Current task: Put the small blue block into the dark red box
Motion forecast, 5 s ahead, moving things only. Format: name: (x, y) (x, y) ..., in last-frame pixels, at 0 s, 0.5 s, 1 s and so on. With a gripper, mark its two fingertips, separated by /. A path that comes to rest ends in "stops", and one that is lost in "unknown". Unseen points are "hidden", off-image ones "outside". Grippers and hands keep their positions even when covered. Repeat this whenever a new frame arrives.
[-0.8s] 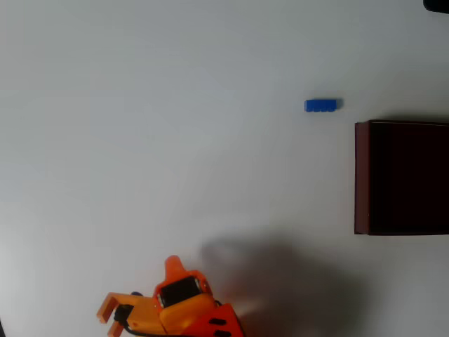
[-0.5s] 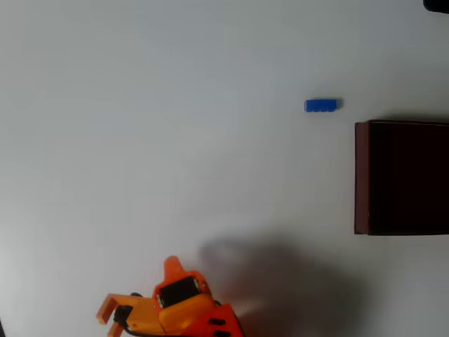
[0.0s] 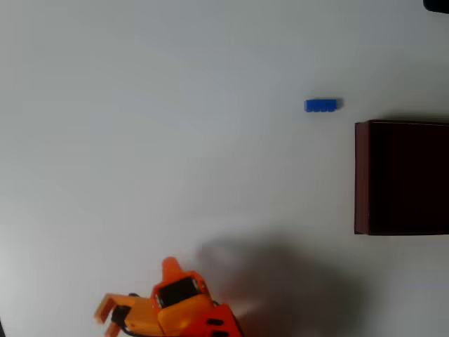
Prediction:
gripper: (173, 263)/(173, 263) (169, 249)/(169, 246) (222, 214)/(222, 188) (265, 169)/(265, 141) (304, 139)/(307, 111) (316, 126)/(319, 95) (321, 120)/(323, 91) (316, 117)/(318, 92) (328, 116)/(329, 111) (413, 146)/(417, 140) (409, 185)/(421, 172)

